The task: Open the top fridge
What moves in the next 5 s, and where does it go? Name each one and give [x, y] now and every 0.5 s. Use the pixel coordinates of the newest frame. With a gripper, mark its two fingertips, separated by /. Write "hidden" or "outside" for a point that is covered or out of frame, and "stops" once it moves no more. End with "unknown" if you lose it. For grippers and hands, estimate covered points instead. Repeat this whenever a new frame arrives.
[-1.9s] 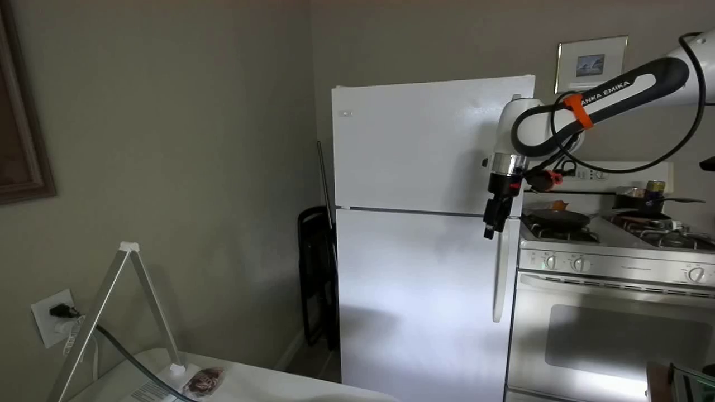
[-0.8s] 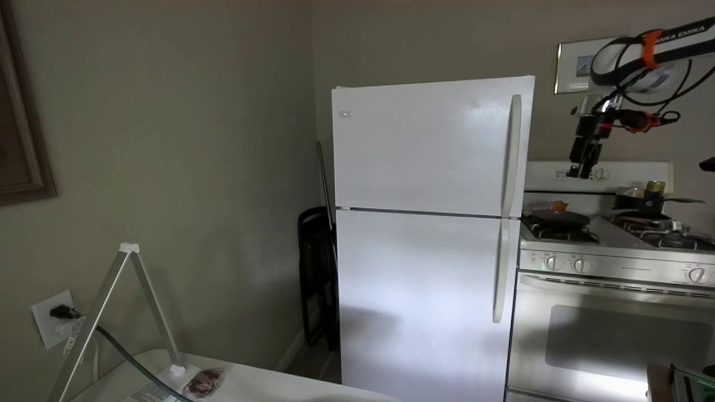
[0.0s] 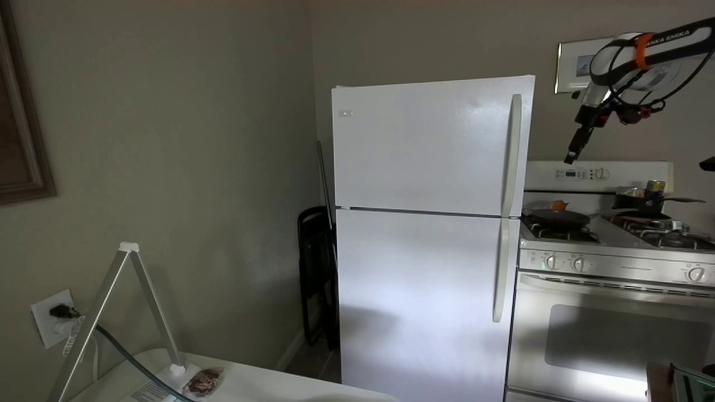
gripper: [572, 159]/[568, 164] [561, 154]/[559, 157] [541, 147]/[541, 149] [526, 150]/[527, 151] [524, 150]/[527, 150] [523, 150]/[527, 149] [526, 152]/[535, 150] [539, 148]/[558, 137] [549, 142]/[569, 135] [543, 129]/[565, 123] [539, 129]/[562, 123]

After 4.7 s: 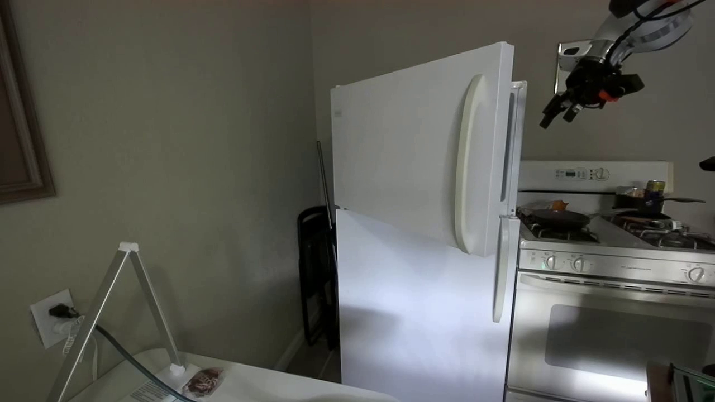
white freezer door: [421, 147] [422, 147] [426, 147] [425, 147] [420, 148] [406, 149] [382, 151] [342, 153] [316, 153] [299, 153] [292, 153]
gripper: [543, 129]/[566, 122] [530, 129]/[554, 124] [506, 126]/[527, 123] [504, 123]/[526, 119] [495, 122]/[517, 115] [473, 119]/[490, 103] [430, 99]/[441, 79] [438, 119]/[452, 100] [494, 116]/[503, 110] [508, 120]/[514, 116] [514, 119]/[514, 117]

